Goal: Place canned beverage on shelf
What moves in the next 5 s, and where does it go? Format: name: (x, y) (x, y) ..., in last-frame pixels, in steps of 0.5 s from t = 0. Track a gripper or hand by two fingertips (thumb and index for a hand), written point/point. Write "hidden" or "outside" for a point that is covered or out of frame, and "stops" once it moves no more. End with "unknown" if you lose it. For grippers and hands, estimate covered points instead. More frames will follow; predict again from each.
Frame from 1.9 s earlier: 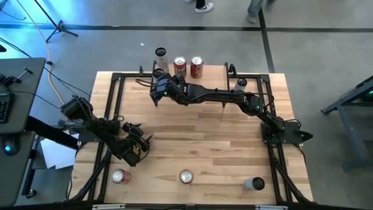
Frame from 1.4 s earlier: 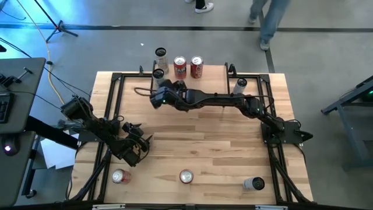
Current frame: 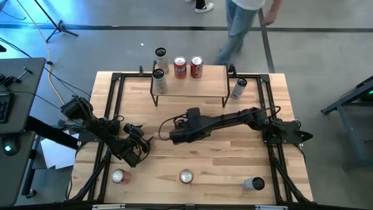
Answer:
slim silver can with black top: (239, 89) (239, 89) (239, 89) (239, 89) (239, 89) (239, 89) (239, 89) (239, 89) (239, 88) (238, 91) (235, 99)
hand on the left: outside outside outside outside outside outside (54, 27)/(47, 33) (76, 30)/(70, 36) (105, 42)/(102, 49) (129, 56)/(127, 62) (126, 59)/(123, 64)
hand on the right: (264, 22)/(266, 25) (228, 29)/(231, 32) (193, 36)/(196, 39) (157, 43)/(160, 46) (148, 34)/(151, 36) (139, 24)/(142, 27) (136, 16)/(139, 20) (155, 15)/(157, 19) (164, 13)/(167, 16) outside outside
robot's right gripper: (186, 120)/(202, 119) (192, 125)/(208, 126) (198, 130)/(213, 130) (201, 133)/(216, 133) (218, 119)/(233, 121) (235, 96)/(249, 101) (233, 85)/(247, 89) (232, 86)/(246, 88) (234, 85)/(244, 87) (234, 85)/(244, 86) (234, 92)/(242, 95)

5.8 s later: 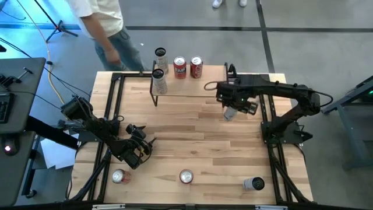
slim silver can with black top: (232, 111) (222, 113) (212, 116) stops
hand on the left: (120, 62)/(117, 67) (145, 54)/(142, 59) (171, 47)/(168, 52) (206, 42)/(202, 46) (248, 51)/(242, 55) (324, 45)/(319, 49) (342, 44)/(336, 45) outside outside outside outside
robot's right gripper: (228, 106)/(237, 110) (215, 114)/(224, 118) (208, 115)/(218, 118) (211, 115)/(221, 117) (210, 116)/(221, 118) (209, 116)/(220, 117) (207, 118)/(222, 118) (208, 124)/(223, 123) (209, 126)/(224, 123) (212, 127)/(225, 121) (213, 126)/(226, 119)

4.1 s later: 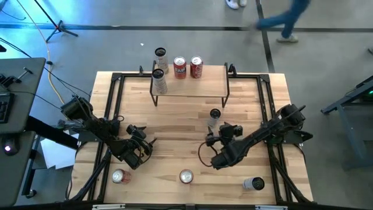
robot's right gripper: (209, 127)/(224, 122) (212, 127)/(225, 120) (212, 127)/(225, 119) (210, 121)/(224, 115) (207, 117)/(221, 112) (207, 115)/(217, 111) (206, 112)/(215, 109) (206, 111)/(215, 109) (206, 110)/(214, 109) (207, 109)/(216, 109) (208, 107)/(216, 107)

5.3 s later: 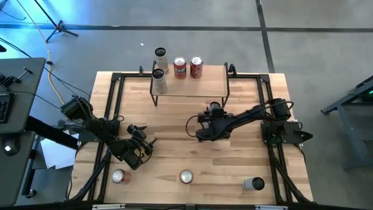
robot's right gripper: (207, 107)/(216, 107) (206, 106)/(215, 105) (203, 107)/(212, 106) (203, 107)/(212, 106) (202, 107)/(211, 106) (200, 106)/(213, 105) (201, 111)/(216, 111) (202, 113)/(217, 113) (200, 117)/(216, 115) (204, 114)/(219, 111) (202, 114)/(216, 108)

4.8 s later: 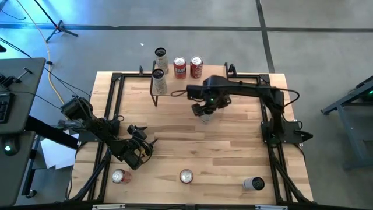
robot's right gripper: (203, 114)/(218, 109) (202, 115)/(216, 109) (203, 114)/(214, 109) (205, 114)/(214, 112) (205, 114)/(215, 113) (204, 112)/(214, 112) (202, 113)/(214, 111) (202, 118)/(217, 115) (200, 123)/(217, 122) (202, 123)/(217, 122) (201, 121)/(215, 119)

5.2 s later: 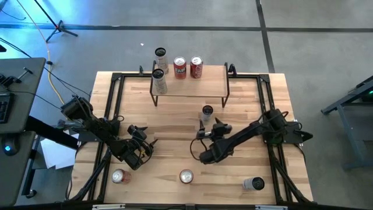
slim silver can with black top: (206, 115) (206, 115) (206, 114) (204, 117) (205, 106) (210, 88) (218, 75) (218, 67) (216, 64) (216, 65) (216, 68)
robot's right gripper: (201, 120)/(214, 118) (199, 114)/(213, 112) (201, 112)/(209, 111) (199, 114)/(207, 113) (199, 103)/(209, 102) (207, 84)/(218, 84) (215, 71)/(225, 73) (214, 63)/(224, 66) (211, 61)/(221, 63) (211, 61)/(221, 63) (215, 67)/(224, 71)

